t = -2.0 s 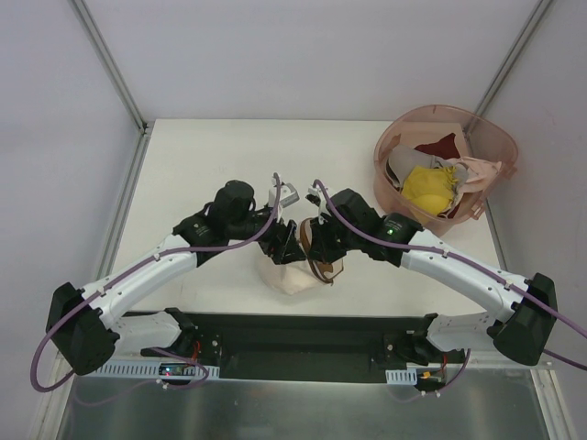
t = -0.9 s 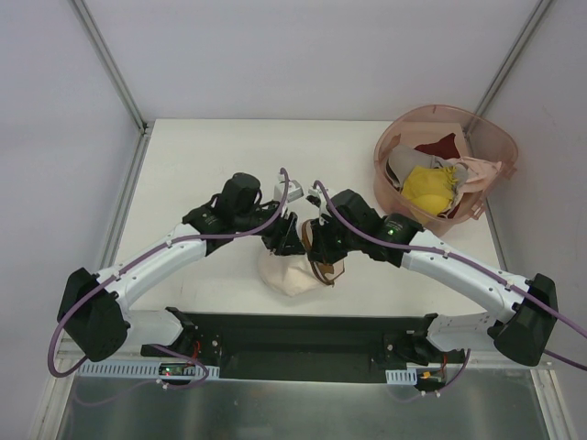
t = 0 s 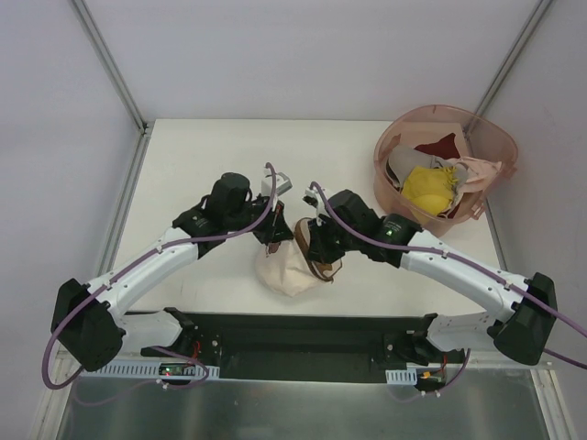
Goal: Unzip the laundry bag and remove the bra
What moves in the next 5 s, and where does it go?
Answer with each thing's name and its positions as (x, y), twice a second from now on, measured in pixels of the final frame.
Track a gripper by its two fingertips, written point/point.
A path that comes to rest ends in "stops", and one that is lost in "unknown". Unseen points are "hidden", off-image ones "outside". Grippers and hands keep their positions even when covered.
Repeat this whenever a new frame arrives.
cream laundry bag with bear print: (295, 261) (298, 262) (318, 253) (319, 243) (305, 260) (298, 275) (307, 283) (306, 272) (305, 252) (303, 255) (290, 266)
robot's left gripper: (294, 233)/(294, 233) (289, 219)/(289, 220) (292, 207)/(292, 207) (286, 202)/(286, 202) (273, 197)/(284, 218) (289, 209)/(294, 241) (301, 232)/(301, 234) (296, 218)/(296, 219) (276, 204)/(277, 204) (274, 207)/(275, 208) (275, 216)/(276, 216)
robot's right gripper: (308, 256)/(308, 256) (321, 261)/(321, 260) (340, 254)/(340, 254) (336, 249)/(336, 249) (322, 253)/(322, 253) (315, 262)/(315, 261) (317, 259)/(317, 259) (316, 244)/(329, 227) (332, 211)/(338, 208) (288, 232)/(294, 230) (292, 263)/(308, 258)

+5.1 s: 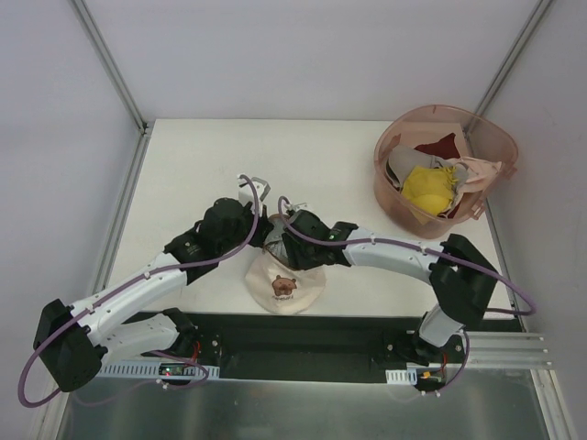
cream laundry bag with bear print: (285, 269) (281, 273) (304, 263) (321, 273) (329, 265) (336, 258) (326, 264) (318, 253) (308, 241) (306, 245) (330, 251)
white satin bra: hidden hidden hidden hidden hidden hidden (321, 258) (314, 256) hidden hidden (322, 236)
robot's left gripper: (273, 224)/(274, 224) (267, 229)/(268, 229) (274, 222)/(275, 223) (282, 235)/(283, 235) (289, 236)/(289, 237) (290, 237)/(291, 238) (278, 224)/(279, 224) (272, 220)/(273, 221) (270, 215)/(271, 215) (271, 217)/(272, 218) (273, 218)/(274, 219)
robot's right gripper: (292, 267)/(308, 262) (295, 271)/(295, 270) (310, 245)/(311, 245) (309, 224)/(309, 224) (316, 198)/(316, 198) (318, 192)/(318, 192) (292, 207)/(306, 202) (303, 235)/(309, 232) (308, 249)/(329, 243) (313, 252)/(313, 252) (317, 225)/(317, 225)

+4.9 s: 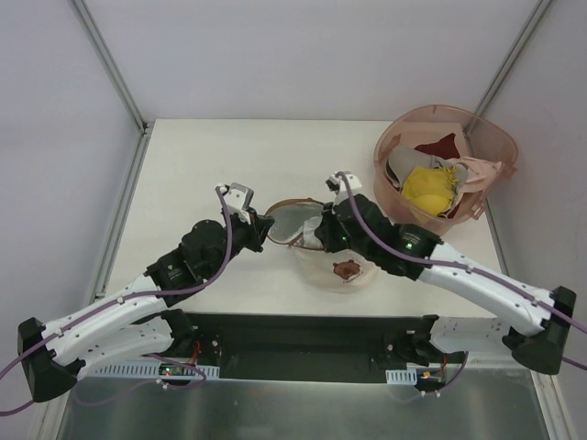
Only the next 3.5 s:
cream laundry bag with bear print: (326, 248) (330, 257) (326, 264) (307, 223) (269, 186) (232, 188) (221, 188) (221, 187)
white satin bra: (320, 239) (333, 210) (347, 176) (426, 135) (434, 156) stops
robot's left gripper: (272, 217)/(273, 217) (279, 224)/(280, 224) (279, 230)/(280, 230) (248, 197)/(249, 198) (220, 167)/(222, 167) (206, 170)/(243, 170) (210, 204)/(245, 200) (217, 229)/(249, 224)
robot's right gripper: (317, 231)/(317, 231) (310, 214)/(310, 214) (349, 161)/(349, 161) (458, 109)/(458, 109) (422, 138)/(442, 153) (426, 124)/(451, 139) (357, 185)/(386, 187) (359, 226)/(389, 225)

